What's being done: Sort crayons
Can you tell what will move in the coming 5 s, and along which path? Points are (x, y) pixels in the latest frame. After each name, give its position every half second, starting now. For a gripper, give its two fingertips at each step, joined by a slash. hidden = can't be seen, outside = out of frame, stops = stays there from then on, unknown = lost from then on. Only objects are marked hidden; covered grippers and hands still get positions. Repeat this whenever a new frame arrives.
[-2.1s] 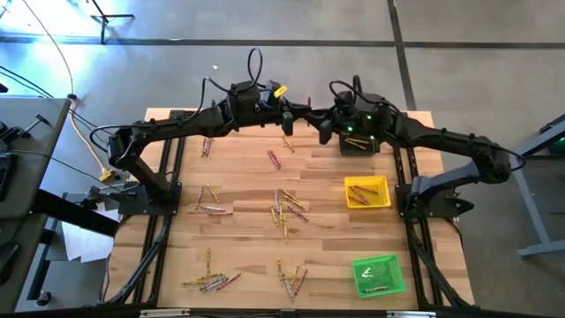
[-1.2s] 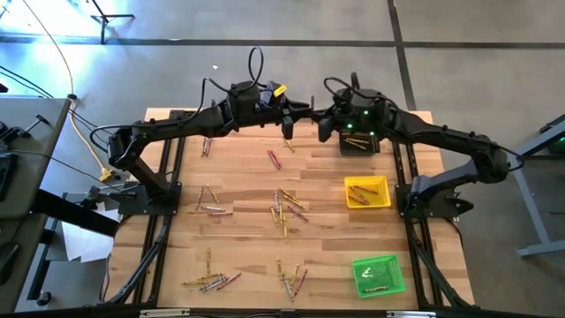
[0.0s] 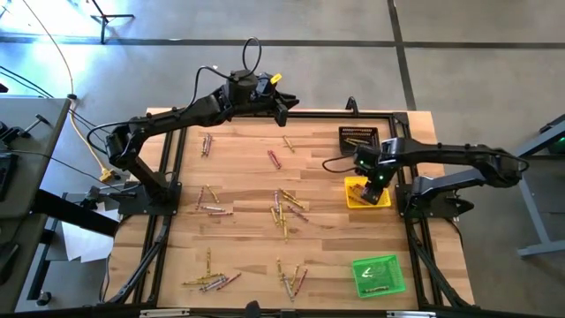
gold crayon: (212, 193) (212, 193) (212, 193) (212, 193) (212, 193) (212, 193) (212, 193) (250, 165) (269, 117) (289, 107) (294, 107)
robot's left gripper: (295, 97)/(298, 100) (279, 114)/(282, 117) (209, 146)/(213, 149) (202, 180)/(206, 182) (208, 193)/(213, 193) (212, 198)/(216, 197) (214, 198)/(215, 198) (234, 186)/(234, 186) (274, 118)/(274, 118) (291, 111)/(291, 111) (297, 111)/(297, 111)
robot's right gripper: (369, 195)/(369, 194) (368, 198)/(371, 193) (366, 189)/(369, 183) (366, 184)/(369, 179) (365, 179)/(369, 174) (365, 180)/(368, 176) (365, 180)/(368, 176) (360, 165)/(363, 160) (329, 116)/(333, 112) (303, 99)/(306, 97) (301, 103)/(304, 101)

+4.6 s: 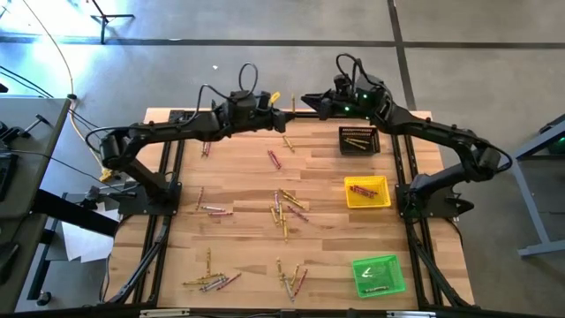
gold crayon: (293, 108) (294, 107) (295, 106) (313, 110) (336, 116) (349, 134) (350, 143) stops
robot's left gripper: (295, 114)/(295, 114) (297, 111)/(297, 111) (296, 112)/(296, 112) (297, 113)/(297, 113) (294, 115)/(297, 117) (295, 115)/(297, 117) (296, 117)/(298, 119) (243, 149)/(246, 151) (211, 156)/(215, 158) (198, 187)/(202, 189) (198, 196)/(202, 198)
robot's right gripper: (303, 98)/(305, 96) (299, 105)/(301, 103) (292, 107)/(295, 105) (293, 106)/(293, 106) (323, 107)/(323, 106) (357, 128)/(358, 128) (356, 136)/(360, 133) (349, 138)/(353, 135) (338, 140)/(341, 136) (338, 140)/(340, 136) (335, 136)/(337, 133)

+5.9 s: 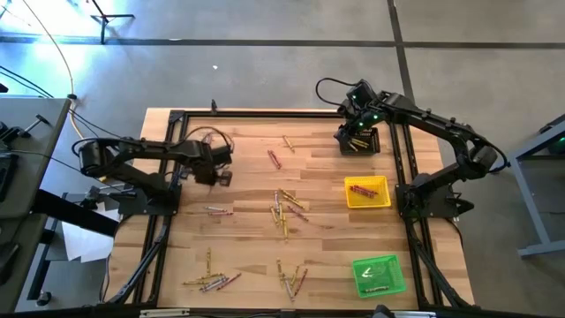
pink crayon: (212, 182) (247, 143) (278, 112) (289, 119) (292, 121) (300, 124) (338, 140) (365, 181) (362, 188) stops
robot's left gripper: (209, 186)/(209, 186) (256, 133)/(256, 133) (278, 109)/(278, 109) (291, 120)/(291, 120) (293, 118)/(293, 118) (293, 120)/(294, 121) (289, 122)/(291, 124) (286, 126)/(288, 127) (285, 124)/(287, 126) (244, 158)/(246, 159) (205, 186)/(207, 189)
robot's right gripper: (335, 137)/(338, 133) (309, 131)/(312, 128) (295, 124)/(297, 122) (291, 125)/(294, 123) (292, 127)/(293, 125) (293, 126)/(293, 126) (342, 151)/(342, 151) (373, 184)/(373, 184) (371, 193)/(373, 191) (366, 189)/(368, 185) (354, 182)/(356, 177)

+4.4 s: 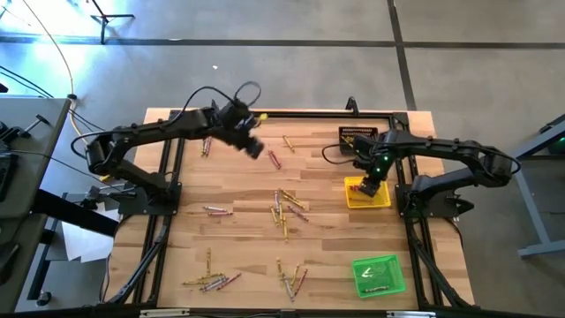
silver crayon: (215, 208) (215, 208) (215, 208) hidden hidden hidden hidden (228, 200) (250, 183) (278, 155) (292, 123)
robot's left gripper: (260, 147)/(262, 148) (205, 181)/(208, 183) (209, 203)/(209, 206) (213, 208)/(212, 210) (212, 207)/(211, 210) (209, 208)/(209, 210) (209, 208)/(210, 211) (212, 203)/(212, 203) (244, 187)/(244, 187) (277, 170)/(277, 170) (294, 117)/(294, 117)
robot's right gripper: (367, 191)/(369, 187) (355, 182)/(357, 178) (349, 178)/(350, 174) (349, 178)/(351, 174) (347, 177)/(349, 173) (347, 177)/(349, 173) (347, 177)/(349, 173) (346, 176)/(348, 172) (350, 174)/(352, 169) (352, 147)/(355, 142) (320, 110)/(323, 107)

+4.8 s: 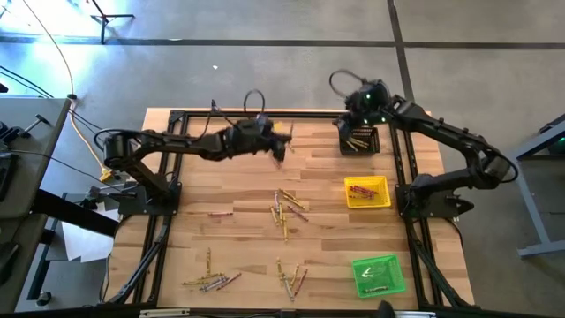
silver crayon: (290, 134) (293, 107) (298, 109) (301, 112) (302, 116) (316, 119) hidden hidden hidden hidden hidden
robot's left gripper: (291, 138)/(291, 138) (293, 111)/(293, 111) (298, 115)/(298, 115) (302, 118)/(302, 118) (301, 122)/(301, 122) (302, 124)/(303, 126) (293, 130)/(295, 132) (287, 128)/(288, 130) (285, 128)/(287, 130) (285, 125)/(287, 127) (285, 135)/(286, 137)
robot's right gripper: (332, 123)/(335, 119) (313, 104)/(316, 101) (306, 100)/(310, 97) (293, 110)/(297, 109) (294, 111)/(295, 110) (306, 110)/(307, 110) (366, 185)/(366, 185) (382, 238)/(382, 237) (383, 271)/(383, 271) (376, 284)/(375, 282) (382, 287)/(381, 286)

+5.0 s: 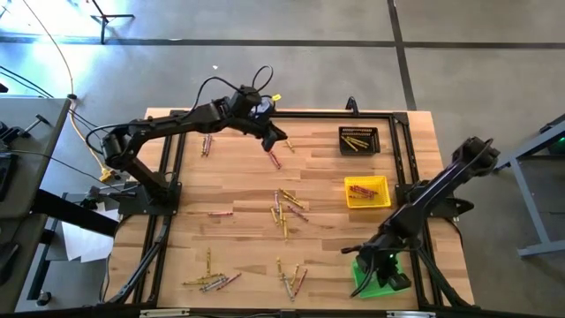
pink crayon: (220, 214) (220, 214) (220, 214) (220, 214) hidden hidden hidden hidden (249, 193) (276, 125) (288, 117)
robot's left gripper: (285, 135)/(286, 137) (265, 139)/(267, 141) (211, 147)/(214, 150) (213, 190)/(215, 193) (213, 206)/(213, 212) (222, 211)/(222, 218) (221, 209)/(221, 215) (223, 214)/(223, 215) (241, 198)/(241, 198) (277, 116)/(277, 116) (290, 116)/(290, 116)
robot's right gripper: (382, 287)/(381, 286) (386, 261)/(386, 261) (362, 181)/(363, 181) (355, 166)/(357, 164) (344, 162)/(349, 157) (344, 163)/(348, 158) (344, 163)/(348, 158) (342, 159)/(346, 154) (347, 140)/(351, 133) (319, 111)/(324, 106) (306, 121)/(308, 115)

